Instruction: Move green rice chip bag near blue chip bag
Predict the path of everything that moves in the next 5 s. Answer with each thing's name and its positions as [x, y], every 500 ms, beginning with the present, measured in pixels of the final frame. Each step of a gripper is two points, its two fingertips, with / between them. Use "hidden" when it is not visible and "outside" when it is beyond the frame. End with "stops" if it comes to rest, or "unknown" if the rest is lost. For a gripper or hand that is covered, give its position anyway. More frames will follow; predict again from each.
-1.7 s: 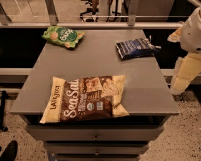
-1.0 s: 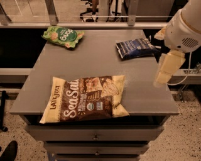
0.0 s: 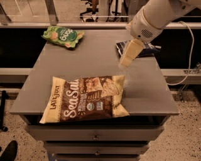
green rice chip bag: [63, 37] [63, 37] [63, 37] [63, 37] [63, 37] [63, 37] [63, 36] [62, 36] [60, 36] [60, 33] [68, 23]
robot gripper with yellow fingers: [122, 67]/[126, 28] [108, 62]/[115, 26] [95, 57]/[103, 24] [79, 51]/[88, 24] [67, 48]/[76, 25] [57, 47]/[66, 26] [52, 48]/[61, 28] [53, 47]/[59, 31] [56, 41]/[60, 32] [61, 34]/[63, 29] [70, 24]/[72, 19]

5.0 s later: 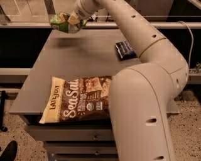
green rice chip bag: [68, 23] [70, 25] [80, 19] [99, 11] [118, 11] [130, 14] [134, 19] [135, 23] [134, 26] [135, 30] [137, 32]
robot gripper with yellow fingers: [70, 24]/[72, 19] [71, 25]/[73, 21] [81, 19]/[83, 15] [100, 11]/[101, 7] [118, 11]/[119, 6] [130, 14]/[130, 9] [134, 18]/[135, 14] [136, 22]/[136, 17] [134, 24]/[135, 19] [132, 28]/[133, 19] [130, 35]/[132, 17]

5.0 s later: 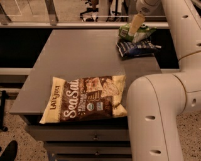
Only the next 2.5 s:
robot gripper with yellow fingers: [130, 35]/[132, 17] [129, 29]/[130, 11] outside outside outside outside

